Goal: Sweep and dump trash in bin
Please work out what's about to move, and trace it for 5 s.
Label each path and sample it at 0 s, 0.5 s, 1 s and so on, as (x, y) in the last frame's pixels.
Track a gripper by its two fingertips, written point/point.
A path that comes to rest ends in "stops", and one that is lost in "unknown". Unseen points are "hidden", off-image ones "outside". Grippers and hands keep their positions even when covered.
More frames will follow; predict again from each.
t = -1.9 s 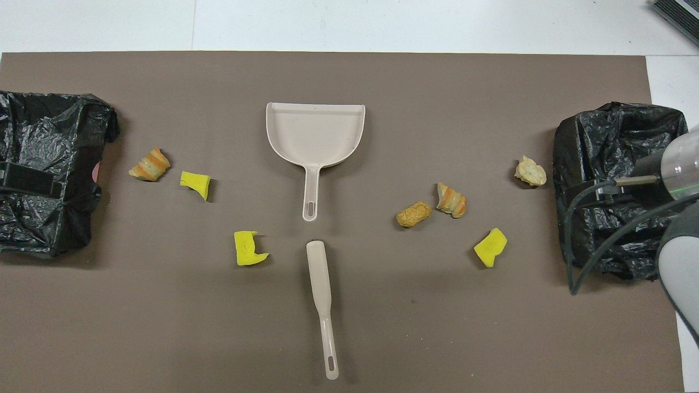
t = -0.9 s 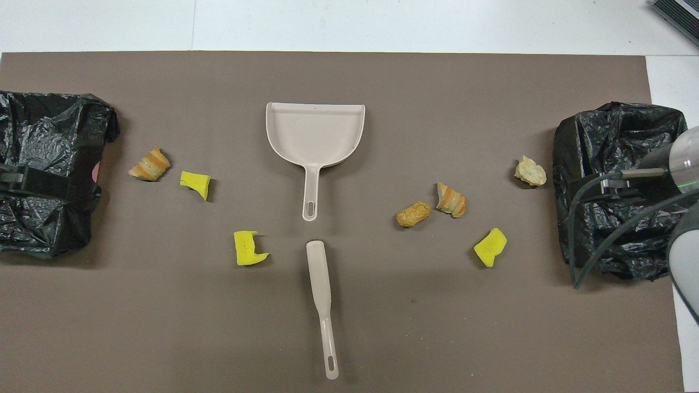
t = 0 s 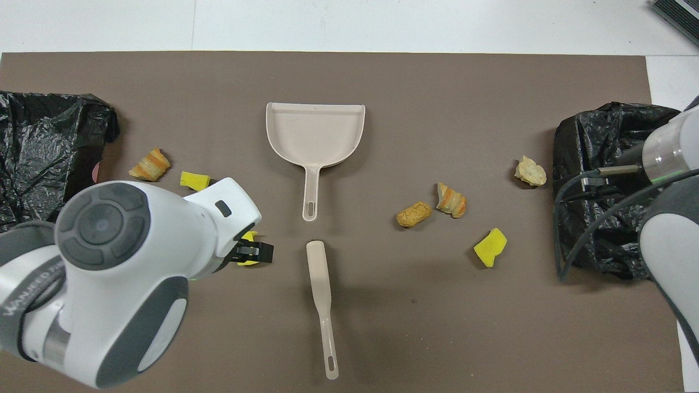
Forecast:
beige dustpan: (315, 144) (315, 144) (315, 144) (315, 144) (315, 144) (315, 144) (315, 144) (319, 140) (315, 135) (330, 148) (336, 181)
beige hand brush: (322, 303) (322, 303) (322, 303) (322, 303) (319, 302) (265, 273) (188, 230) (122, 196) (108, 190) (138, 199) (192, 226)
striped bread piece: (151, 165) (151, 165) (151, 165) (151, 165) (151, 165) (151, 165) (151, 165) (151, 165) (151, 165) (173, 169) (223, 191)
small yellow sponge scrap: (197, 184) (197, 184) (197, 184) (197, 184) (197, 184) (197, 184) (197, 184) (197, 184) (197, 184) (201, 187) (230, 215)
robot's left gripper: (255, 250)/(203, 245) (315, 290)/(269, 286) (340, 322)/(298, 317) (340, 330)/(306, 327) (325, 329)/(314, 327) (273, 303)/(261, 301) (190, 253)/(177, 251) (115, 218)/(101, 215) (103, 211)/(90, 209) (132, 221)/(120, 218) (189, 248)/(177, 245)
robot's right gripper: (613, 196)/(557, 198) (534, 181)/(486, 189) (453, 163)/(408, 166) (384, 165)/(342, 160) (350, 180)/(313, 172) (334, 192)/(301, 185) (326, 197)/(304, 193) (324, 189)/(310, 187) (326, 182)/(312, 184) (368, 190)/(355, 196) (391, 201)/(382, 213)

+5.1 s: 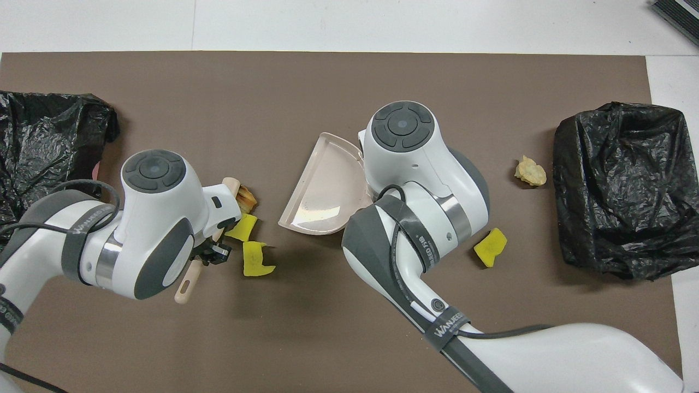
beige dustpan: (335, 193) (345, 215) (345, 223) (340, 225) stops
beige hand brush: (210, 236) (208, 249) (208, 264) (241, 278) (279, 269) (302, 256) (279, 242) (240, 218) (238, 218) (250, 228) (287, 242)
striped bread piece: (240, 200) (255, 209) (255, 210) (255, 210) (268, 198) (277, 195) (276, 198) (276, 198) (278, 198) (285, 201) (314, 205)
small yellow sponge scrap: (241, 227) (255, 235) (256, 234) (261, 233) (287, 228) hidden hidden (272, 196) (258, 213) (273, 226) (313, 234)
L-shaped yellow sponge scrap: (256, 260) (261, 269) (264, 268) (271, 266) (301, 248) (329, 234) (336, 233) (336, 233) (337, 233) (339, 235) (342, 235)
robot's left gripper: (203, 257)/(191, 254) (205, 270)/(193, 269) (202, 288)/(189, 291) (246, 302)/(235, 306) (293, 285)/(282, 290) (318, 280)/(306, 282) (284, 261)/(272, 263) (244, 242)/(233, 243) (233, 237)/(222, 235) (247, 248)/(236, 246) (295, 275)/(284, 273)
robot's right gripper: (391, 204)/(384, 217) (405, 206)/(404, 221) (402, 208)/(403, 222) (398, 210)/(400, 224) (394, 210)/(395, 224) (394, 211)/(395, 225) (394, 211)/(395, 226) (394, 212)/(395, 227) (397, 216)/(397, 230) stops

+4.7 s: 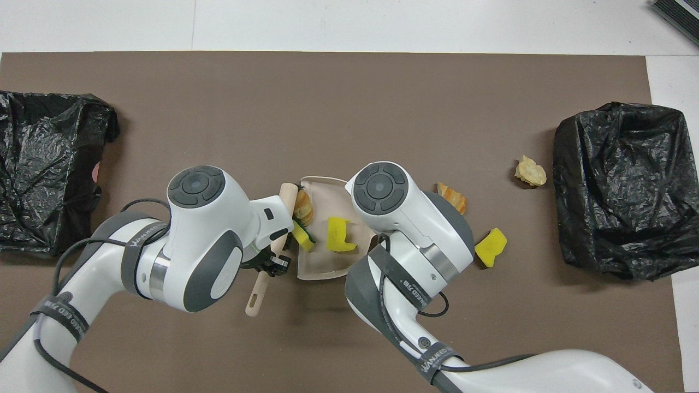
beige dustpan: (337, 228) (338, 227) (344, 222) (368, 214) (428, 203) (506, 196) (610, 195) (683, 188) (698, 176) (698, 168) (687, 168)
beige hand brush: (273, 245) (300, 239) (310, 241) (303, 263) (308, 306) (326, 346) (332, 356) (335, 356) (333, 350) (331, 345) (330, 344)
striped bread piece: (300, 205) (328, 205) (342, 204) (363, 197) (419, 185) (492, 176) (600, 175) (670, 172) (663, 153) (648, 139) hidden
small yellow sponge scrap: (301, 236) (324, 232) (338, 229) (361, 224) (422, 213) (502, 205) (611, 206) (666, 208) (668, 202) (659, 196) (649, 196)
L-shaped yellow sponge scrap: (339, 235) (346, 236) (352, 235) (374, 228) (435, 218) (516, 212) (625, 212) (686, 206) (670, 199) (642, 196) (625, 199)
robot's left gripper: (270, 268)/(259, 265) (315, 268)/(304, 268) (328, 256)/(317, 260) (313, 284)/(301, 288) (319, 335)/(306, 337) (335, 377)/(323, 379) (342, 387)/(330, 388) (347, 381)/(336, 383) (343, 382)/(331, 384) (336, 379)/(325, 380) (337, 379)/(325, 380)
robot's right gripper: (400, 220)/(399, 234) (401, 219)/(400, 234) (403, 217)/(402, 231) (421, 205)/(421, 219) (486, 180)/(488, 196) (579, 167)/(585, 182) (695, 167)/outside outside outside outside outside

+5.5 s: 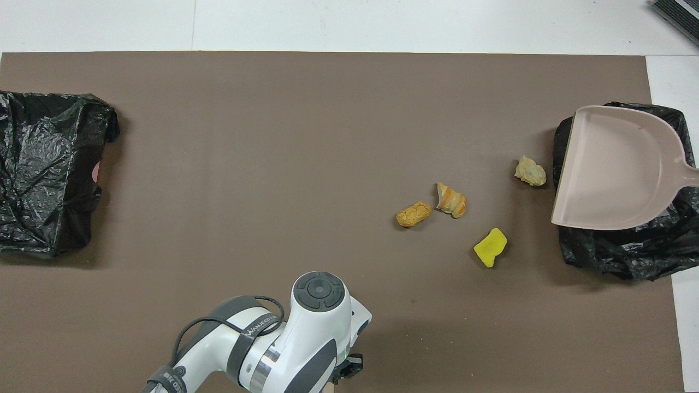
beige dustpan: (628, 169) (584, 143) (534, 131) (467, 123) (400, 126) (347, 152) (327, 166) stops
robot's left gripper: (335, 378)/(321, 378) (333, 361)/(311, 361) (303, 279)/(257, 275) (230, 195)/(176, 194) (153, 174)/(91, 175) (109, 186)/(45, 180) (102, 187)/(39, 179) (95, 188)/(31, 180) (88, 205)/(23, 195) (74, 204)/(10, 193) (73, 198)/(9, 187)
robot's right gripper: outside (670, 177)/(658, 191) (596, 181)/(581, 190) (512, 174)/(496, 179) (423, 177)/(407, 179) (357, 201)/(341, 202) (337, 215)/(323, 215) (354, 214)/(313, 214) (362, 220)/(319, 221) (345, 267)/(301, 265) (350, 310)/(306, 307)

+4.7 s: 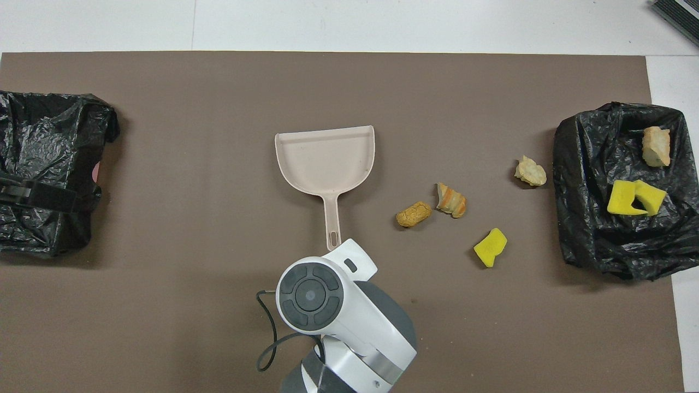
beige dustpan: (327, 168) (327, 168) (327, 168) (327, 168) (327, 168) (327, 168) (327, 168) (327, 168) (330, 168) (325, 165) (321, 185)
beige hand brush: hidden (330, 344) (330, 344) (330, 344) (330, 344) (341, 342) (369, 327) (418, 280) (481, 226) (535, 197) (510, 206)
robot's left gripper: (72, 204)/(8, 193) (77, 194)/(12, 182) (140, 178)/(83, 161) (221, 163)/(168, 151) (300, 173)/(252, 170) (337, 197)/(294, 195) (340, 204)/(299, 202) (341, 208)/(310, 207) (335, 211)/(319, 211) (324, 210)/(310, 208) (295, 226)/(283, 218)
robot's right gripper: (348, 290)/(304, 287) (351, 321)/(307, 317) (347, 345)/(303, 341) (348, 376)/(307, 372) (339, 377)/(319, 375) (337, 374)/(326, 373) (374, 356)/(362, 354) (423, 306)/(410, 305) (487, 248)/(474, 248) (551, 216)/(538, 218) (550, 217)/(538, 220)

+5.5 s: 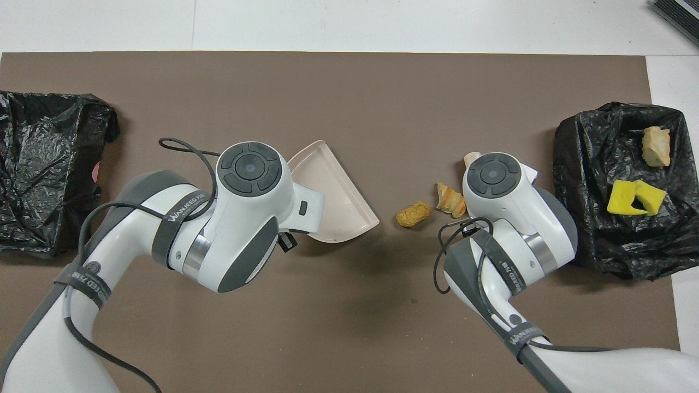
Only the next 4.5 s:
beige dustpan: (318, 203) (332, 217) (336, 221) (337, 221) (335, 224) (334, 226) (333, 227) (333, 228) (332, 231) (334, 236)
beige hand brush: (485, 215) (473, 211) (533, 194) (535, 201) (487, 212) (422, 230) (385, 240) (412, 240) (481, 248) (517, 260)
golden brown nugget: (413, 214) (413, 214) (413, 214) (413, 214) (404, 218) (362, 240) (331, 252) (326, 253) (326, 255) (328, 258)
orange-striped croissant piece: (450, 200) (440, 201) (440, 201) (440, 201) (431, 206) (384, 229) (348, 242) (346, 243) (346, 246) (348, 251)
pale bread chunk: hidden (528, 168) hidden (518, 168) (471, 180) (401, 201) (352, 215) (341, 218) (341, 221) (342, 225)
robot's left gripper: (278, 230)/(270, 218) (289, 242)/(283, 229) (291, 241)/(285, 228) (291, 242)/(287, 228) (289, 244)/(284, 231) (287, 247)/(283, 234) (286, 249)/(281, 236) (285, 249)/(280, 236) (284, 253)/(280, 239) (286, 257)/(282, 244)
robot's right gripper: (502, 228)/(491, 231) (490, 227)/(478, 230) (566, 208)/(553, 211) (555, 213)/(543, 216) (503, 223)/(492, 227) (430, 248)/(419, 251) (384, 262)/(374, 266) (426, 268)/(416, 270) (489, 272)/(477, 273) (531, 280)/(519, 280)

